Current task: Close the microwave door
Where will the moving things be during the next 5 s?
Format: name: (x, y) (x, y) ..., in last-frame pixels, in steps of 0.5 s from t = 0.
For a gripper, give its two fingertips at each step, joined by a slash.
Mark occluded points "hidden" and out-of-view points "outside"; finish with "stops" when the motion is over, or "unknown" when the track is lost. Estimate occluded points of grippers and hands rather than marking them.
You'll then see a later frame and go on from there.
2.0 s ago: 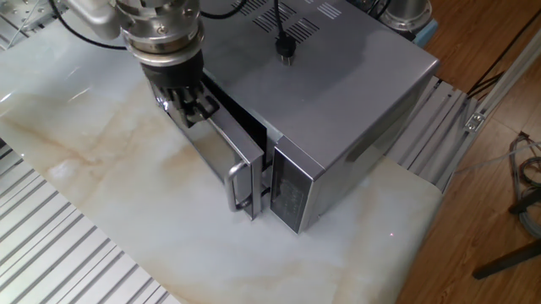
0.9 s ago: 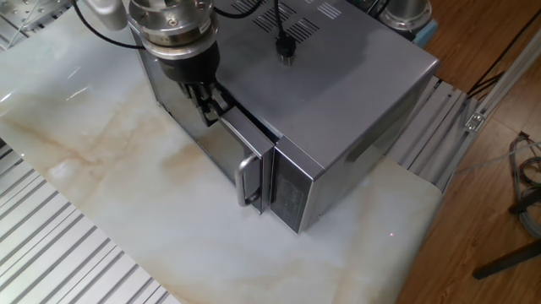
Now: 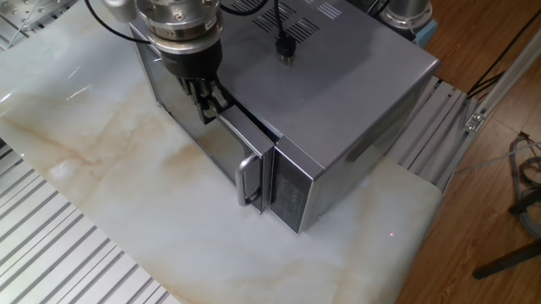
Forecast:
gripper: (216, 112)/(216, 112) (218, 111)/(218, 110) (220, 112)/(219, 111) (220, 110)/(220, 110) (217, 111)/(216, 111) (198, 124)/(197, 124) (156, 137)/(156, 137) (124, 142)/(123, 141) (120, 141)/(120, 140) (131, 132)/(131, 132) (144, 120)/(144, 120)

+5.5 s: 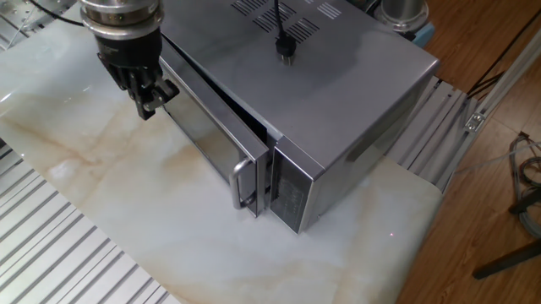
gripper: (148, 113)/(147, 112) (150, 109)/(150, 109) (147, 112)/(147, 112) (134, 123)/(133, 123) (131, 123)/(131, 123) (150, 112)/(149, 111) (159, 105)/(159, 105) (165, 102)/(164, 101) (180, 97)/(179, 97) (193, 97)/(193, 97) (202, 97)/(201, 97)

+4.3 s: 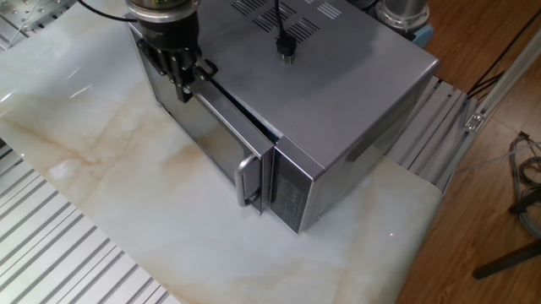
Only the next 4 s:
gripper: (187, 96)/(186, 95) (198, 98)/(197, 97) (207, 98)/(207, 98) (212, 95)/(211, 95) (215, 93)/(215, 93) (207, 92)/(206, 92) (179, 71)/(178, 71) (162, 55)/(161, 55) (152, 45)/(151, 44)

